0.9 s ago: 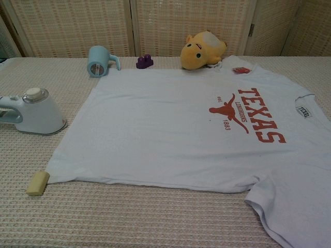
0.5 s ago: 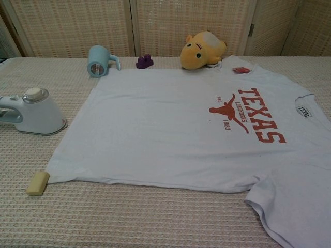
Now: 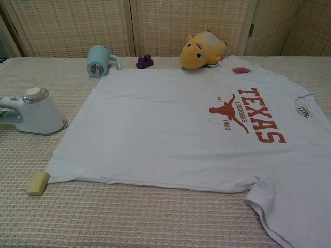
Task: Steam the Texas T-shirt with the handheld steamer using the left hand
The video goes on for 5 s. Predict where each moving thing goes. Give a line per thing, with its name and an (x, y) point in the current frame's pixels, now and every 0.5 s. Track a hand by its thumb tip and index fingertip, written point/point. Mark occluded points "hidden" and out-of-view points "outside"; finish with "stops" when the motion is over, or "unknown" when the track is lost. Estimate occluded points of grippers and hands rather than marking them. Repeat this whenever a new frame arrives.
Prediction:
white handheld steamer: (35, 112) (35, 112) (35, 112) (35, 112) (35, 112) (37, 108) (50, 97) (110, 103) (146, 110) (135, 108) (107, 86)
left robot hand: outside (5, 112)/(16, 74) (11, 112)/(22, 81) (14, 112)/(24, 90) (15, 113)/(22, 96) (17, 111)/(24, 92) (30, 101)/(36, 79) (91, 103)/(100, 81) (131, 108)/(140, 86) (123, 107)/(129, 87) (95, 90)/(97, 70)
right robot hand: outside outside outside outside outside outside outside (330, 177)/(284, 148) (330, 183)/(282, 150) (330, 187)/(281, 151) (330, 188)/(279, 150)

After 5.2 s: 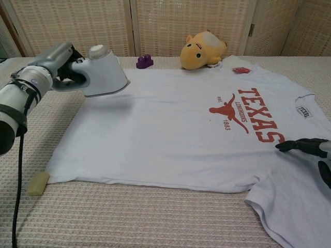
white handheld steamer: (97, 73) (143, 86) (143, 99) (103, 88) (130, 91) (146, 112) (121, 123) (82, 128) (36, 98) (29, 103) (34, 108)
left robot hand: (84, 80)/(84, 60) (131, 90)/(134, 69) (133, 99)/(138, 81) (92, 90)/(94, 71) (117, 93)/(122, 72) (133, 111)/(142, 89) (107, 122)/(116, 101) (65, 129)/(75, 107) (17, 104)/(23, 79) (13, 108)/(16, 87) (19, 113)/(21, 74)
right robot hand: (330, 189)/(279, 150) (330, 182)/(284, 150) (330, 187)/(282, 152) (330, 190)/(278, 151) (330, 193)/(277, 151) (330, 193)/(279, 153) (330, 195)/(278, 153) (330, 194)/(279, 153) (330, 177)/(288, 144) (330, 162)/(300, 131) (330, 147)/(316, 115)

